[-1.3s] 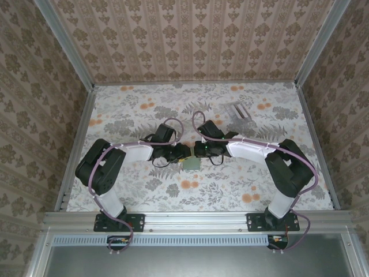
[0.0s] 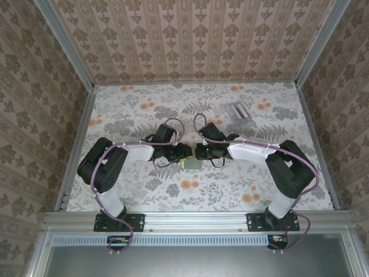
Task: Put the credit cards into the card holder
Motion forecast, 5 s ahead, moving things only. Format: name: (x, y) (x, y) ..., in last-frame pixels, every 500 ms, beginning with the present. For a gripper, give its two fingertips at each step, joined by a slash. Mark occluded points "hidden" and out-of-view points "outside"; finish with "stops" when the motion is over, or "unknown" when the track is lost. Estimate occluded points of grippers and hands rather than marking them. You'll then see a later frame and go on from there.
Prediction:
robot's left gripper: (188, 157)/(192, 155) (188, 157)/(192, 155) (189, 157)/(193, 155) (188, 157)/(192, 155) (183, 157)/(187, 155) stops

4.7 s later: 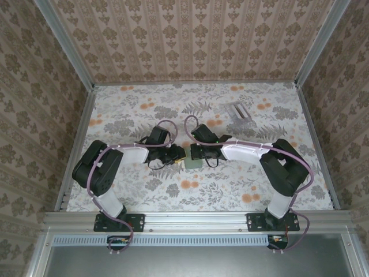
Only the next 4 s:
robot's left gripper: (182, 158)/(185, 156) (183, 159)/(186, 157) (183, 159)/(186, 157) (183, 159)/(186, 157) (183, 159)/(185, 157) (179, 157)/(181, 155) (150, 138)/(157, 135) (128, 131)/(150, 134) (118, 136)/(138, 138)
robot's right gripper: (194, 152)/(195, 152) (193, 153)/(194, 153) (193, 154)/(193, 154) (194, 155)/(194, 155) (194, 156)/(194, 156) (193, 157)/(196, 155) (197, 130)/(213, 125) (236, 132)/(259, 130) (250, 134)/(272, 135)

